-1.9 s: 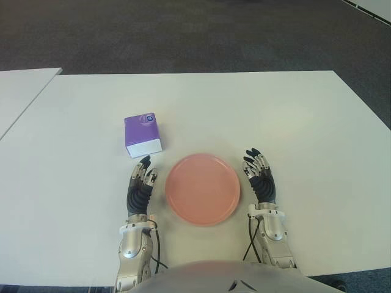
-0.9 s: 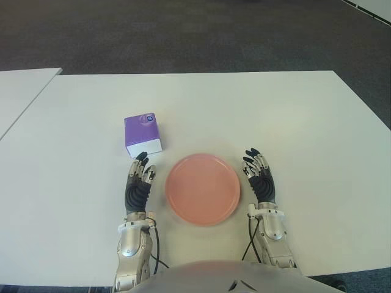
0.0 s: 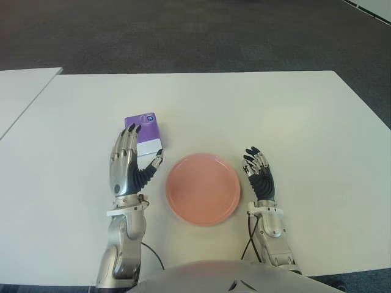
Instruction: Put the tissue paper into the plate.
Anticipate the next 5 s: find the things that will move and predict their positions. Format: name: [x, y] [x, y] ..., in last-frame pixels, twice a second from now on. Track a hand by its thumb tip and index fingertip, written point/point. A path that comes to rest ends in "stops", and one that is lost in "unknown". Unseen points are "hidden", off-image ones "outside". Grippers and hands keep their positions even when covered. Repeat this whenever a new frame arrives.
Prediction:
left robot hand: [161, 150]/[140, 126] [167, 130]/[142, 101] [170, 127]/[148, 99] [173, 130]/[153, 103] [172, 131]/[153, 105] [171, 133]/[152, 106] [169, 134]/[151, 108] [168, 135]/[149, 109] [166, 137]/[148, 112] [165, 139]/[147, 115] [166, 141]/[148, 116]
right robot hand: [244, 161]/[252, 147] [241, 158]/[249, 144] [240, 157]/[249, 143] [240, 156]/[249, 142] [240, 155]/[249, 142] [241, 155]/[249, 141] [241, 153]/[249, 140] stops

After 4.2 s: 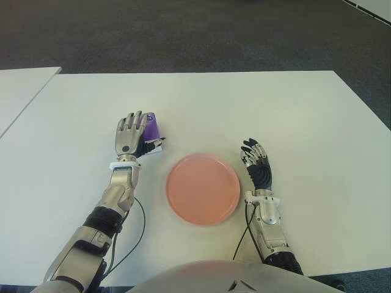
purple tissue pack: [143, 135] [143, 134] [143, 134] [143, 133] [144, 131] [146, 129] [147, 128] [148, 128] [150, 128] [152, 129] [153, 130]
left robot hand: [165, 139]/[147, 114] [166, 140]/[148, 116] [166, 141]/[148, 117] [167, 142]/[150, 117] [168, 140]/[151, 115] [170, 137]/[153, 112] [170, 133]/[152, 111] [170, 130]/[152, 111] [172, 128]/[153, 111] [174, 128]/[156, 111] [177, 129]/[159, 111]
right robot hand: [242, 151]/[249, 139] [243, 151]/[250, 138] [243, 151]/[251, 138] [244, 152]/[252, 138] [245, 152]/[253, 139] [246, 153]/[253, 139] [247, 154]/[256, 141] [249, 156]/[258, 142] [251, 157]/[260, 144] [256, 157]/[263, 145] [260, 156]/[266, 145]

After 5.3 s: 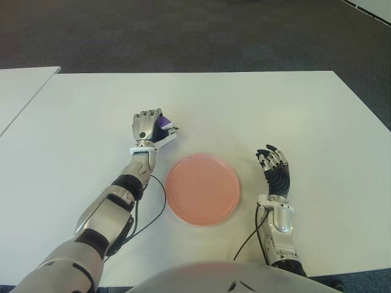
purple tissue pack: [155, 130] [153, 119] [150, 109] [150, 107] [163, 123] [174, 143] [177, 159] [180, 168] [183, 174] [187, 175] [192, 178]
left robot hand: [178, 128]/[160, 110] [178, 116]/[159, 97] [178, 107]/[158, 85] [180, 107]/[159, 82] [194, 123]/[174, 97] [204, 144]/[185, 117] [208, 161]/[190, 134] [210, 171]/[193, 144] [211, 176]/[195, 149] [214, 177]/[199, 149] [218, 176]/[201, 141]
right robot hand: [260, 155]/[266, 145] [259, 153]/[265, 144] [258, 152]/[265, 142] [257, 152]/[264, 142] [257, 152]/[264, 141] [256, 151]/[264, 141] [255, 151]/[263, 140] [253, 152]/[262, 140] [253, 152]/[262, 140] [250, 151]/[259, 140] [247, 150]/[255, 139]

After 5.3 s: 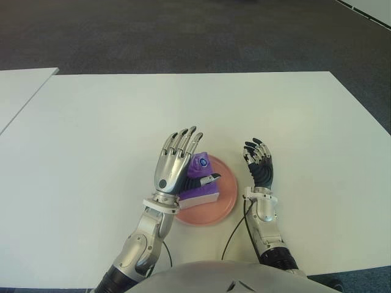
left robot hand: [221, 176]/[202, 134] [221, 176]/[202, 131] [219, 173]/[199, 130] [201, 163]/[186, 130] [182, 152]/[172, 131] [163, 141]/[158, 131] [164, 149]/[164, 142] [165, 157]/[166, 153] [165, 163]/[164, 157] [167, 167]/[162, 157] [168, 171]/[160, 156]
right robot hand: [246, 150]/[253, 139] [243, 149]/[249, 139] [243, 148]/[249, 138] [244, 148]/[251, 138] [245, 149]/[252, 138] [246, 150]/[254, 138] [249, 154]/[257, 142] [249, 157]/[257, 144] stops

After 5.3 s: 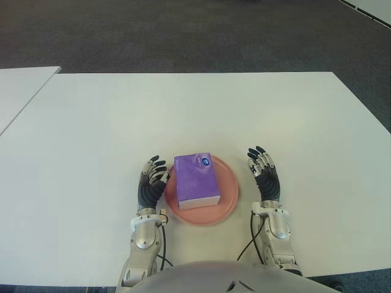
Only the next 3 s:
left robot hand: [169, 173]/[159, 156] [172, 172]/[164, 156] [175, 168]/[168, 153] [178, 165]/[171, 151] [179, 165]/[172, 150] [179, 166]/[174, 153] [178, 166]/[174, 153]
right robot hand: [249, 159]/[256, 146] [252, 159]/[258, 145] [255, 157]/[262, 144] [259, 156]/[266, 143] [265, 156]/[271, 143] stops

